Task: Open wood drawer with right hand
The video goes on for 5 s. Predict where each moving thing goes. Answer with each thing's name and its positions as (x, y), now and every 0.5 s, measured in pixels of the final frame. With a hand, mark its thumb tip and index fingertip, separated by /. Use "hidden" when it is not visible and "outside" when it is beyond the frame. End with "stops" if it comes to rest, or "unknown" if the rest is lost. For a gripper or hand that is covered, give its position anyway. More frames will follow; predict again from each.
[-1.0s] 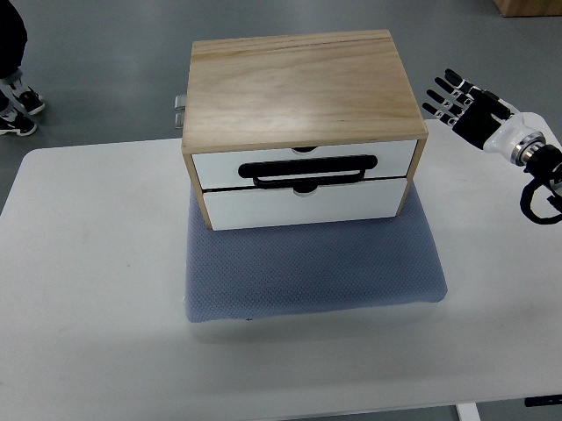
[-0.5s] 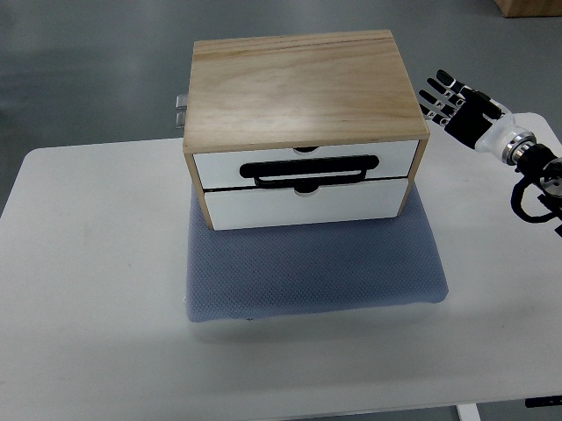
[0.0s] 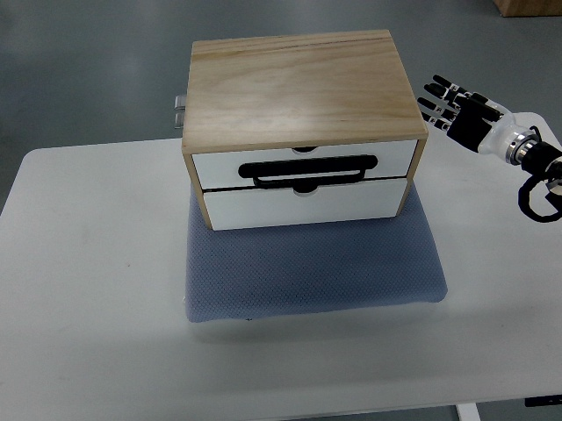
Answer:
white-fronted wooden drawer with black handle: (305, 165) (305, 165) (305, 165) (305, 165) (305, 165) (305, 165) (305, 165) (305, 165) (305, 165) (305, 181) (306, 190)
black and white robot hand: (458, 98)/(436, 78) (481, 92)/(469, 75) (505, 86)/(503, 72) (438, 121)/(410, 76) (372, 156)/(317, 81) (338, 204)/(274, 133) (345, 213)/(293, 149) (347, 219)/(292, 156) (350, 225)/(290, 164) (351, 257)/(287, 193) (358, 260)/(291, 191)

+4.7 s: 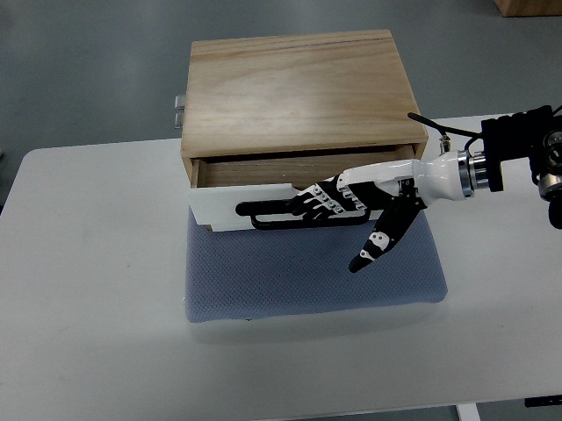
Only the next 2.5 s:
white-fronted wooden drawer with black handle: (306, 187) (306, 192) (307, 196) stops
black and white robot hand: (351, 269)/(286, 204) (362, 254)/(294, 182) (373, 240)/(302, 161) (399, 200)/(338, 129) (449, 124)/(417, 84) (479, 78)/(465, 57)

